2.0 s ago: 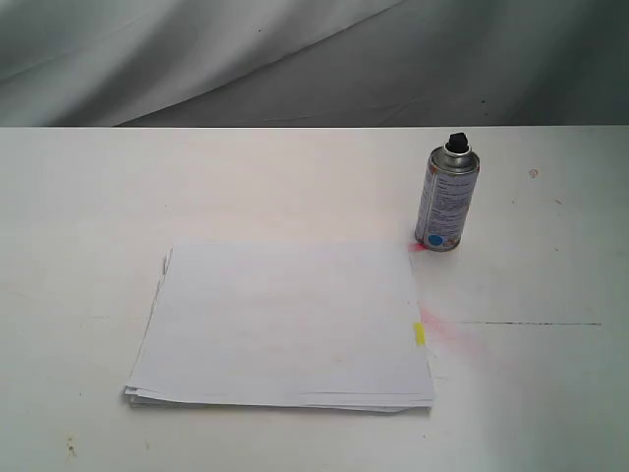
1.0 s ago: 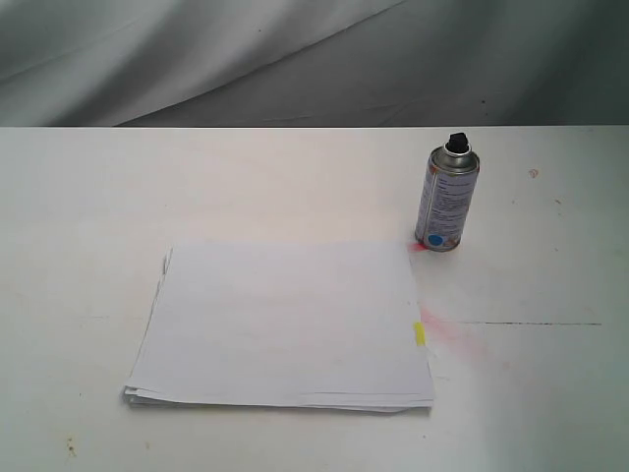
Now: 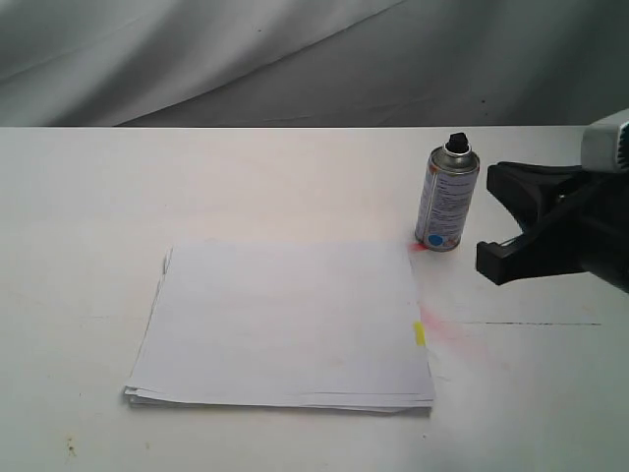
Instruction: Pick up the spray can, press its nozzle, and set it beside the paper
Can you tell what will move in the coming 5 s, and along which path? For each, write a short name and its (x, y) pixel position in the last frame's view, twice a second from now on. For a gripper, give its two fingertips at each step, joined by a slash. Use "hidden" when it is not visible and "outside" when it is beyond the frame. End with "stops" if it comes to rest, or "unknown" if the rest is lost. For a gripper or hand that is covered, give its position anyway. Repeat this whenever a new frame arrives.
silver spray can with black nozzle: (448, 197) (448, 197) (448, 197) (448, 197) (448, 197) (448, 197) (448, 197) (448, 197) (448, 197) (446, 197) (447, 125)
right gripper: (490, 176)/(503, 171) (490, 193)/(503, 188) (471, 208)/(486, 205) (460, 221)/(476, 220) (454, 225)/(500, 224) (424, 218)/(516, 217) (416, 199)/(509, 199) (412, 201)/(499, 202) (405, 200)/(487, 202) (416, 200)/(473, 202) (413, 139)/(474, 141)

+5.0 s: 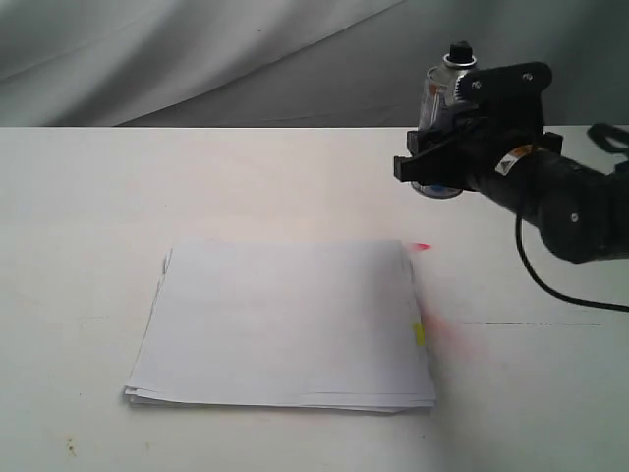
silver spray can with black nozzle: (447, 125) (431, 122) (422, 137) (405, 159) (400, 208) (375, 225) stops
right gripper: (413, 139)/(474, 141) (391, 155)/(454, 141) (391, 176)/(452, 149) (379, 191)/(437, 150) (385, 239)/(425, 184) (366, 256)/(396, 200) stops

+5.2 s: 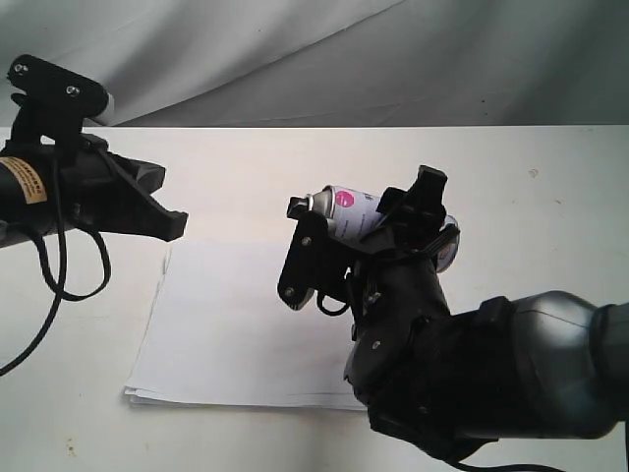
left gripper: (162, 176)/(157, 171) (187, 168)/(183, 163) (201, 134)/(199, 128) (214, 145)/(212, 139) (225, 167)/(224, 161) (237, 189)/(236, 183) (260, 201)/(259, 195) (269, 204)/(268, 198) (276, 211)/(276, 205) (290, 217)/(290, 211) (297, 219)/(297, 213)

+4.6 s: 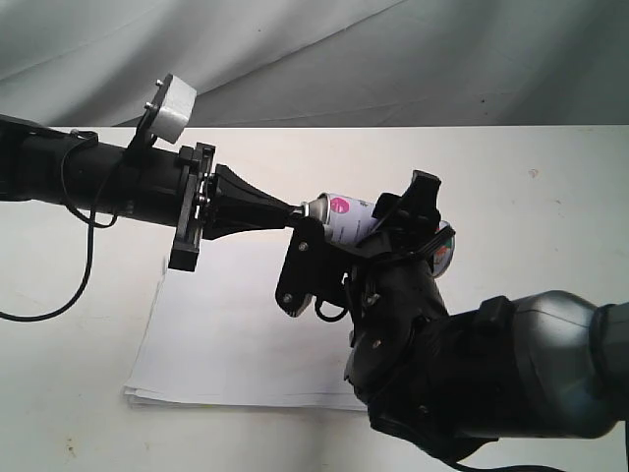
silver spray can with black nozzle: (375, 231) (379, 232) (383, 234) (390, 236) (374, 232) (374, 232) (431, 203) (487, 174) (538, 139) (502, 166) (459, 188)
left gripper: (293, 218)/(293, 212) (298, 219)/(298, 213) (304, 221)/(304, 215) (312, 222)/(312, 216) (280, 201)/(280, 195) (252, 187)/(252, 181) (229, 179)/(228, 171) (207, 170)/(205, 162) (193, 178)/(192, 170) (191, 186)/(190, 178) (191, 186)/(190, 178)
right gripper: (367, 261)/(388, 201) (369, 262)/(392, 202) (373, 263)/(396, 203) (379, 265)/(401, 205) (365, 262)/(386, 202) (365, 262)/(386, 202) (400, 233)/(451, 196) (436, 205)/(515, 191) (480, 165)/(564, 162) (459, 182)/(524, 176) (425, 199)/(480, 191)

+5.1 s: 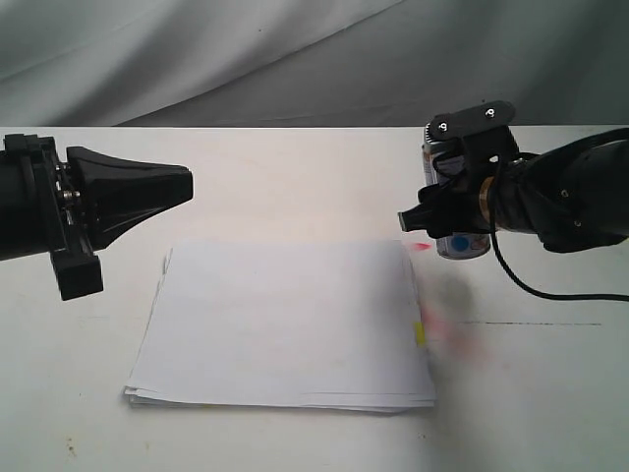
silver spray can with black nozzle: (456, 185) (456, 164) (467, 165) (471, 192) (457, 216) (445, 226) (446, 227) stops
left gripper: (191, 186)/(190, 178) (191, 186)/(190, 178) (191, 186)/(190, 178) (191, 186)/(190, 178) (191, 186)/(190, 178) (191, 186)/(190, 178) (191, 186)/(190, 178) (191, 186)/(190, 178) (189, 184)/(188, 176) (167, 154)/(164, 144) outside
right gripper: (423, 196)/(478, 188) (424, 180)/(480, 171) (434, 183)/(491, 176) (437, 207)/(496, 205) (423, 227)/(481, 225) (412, 238)/(470, 234) (412, 238)/(472, 234) (409, 224)/(495, 211) (473, 124)/(569, 105) outside outside

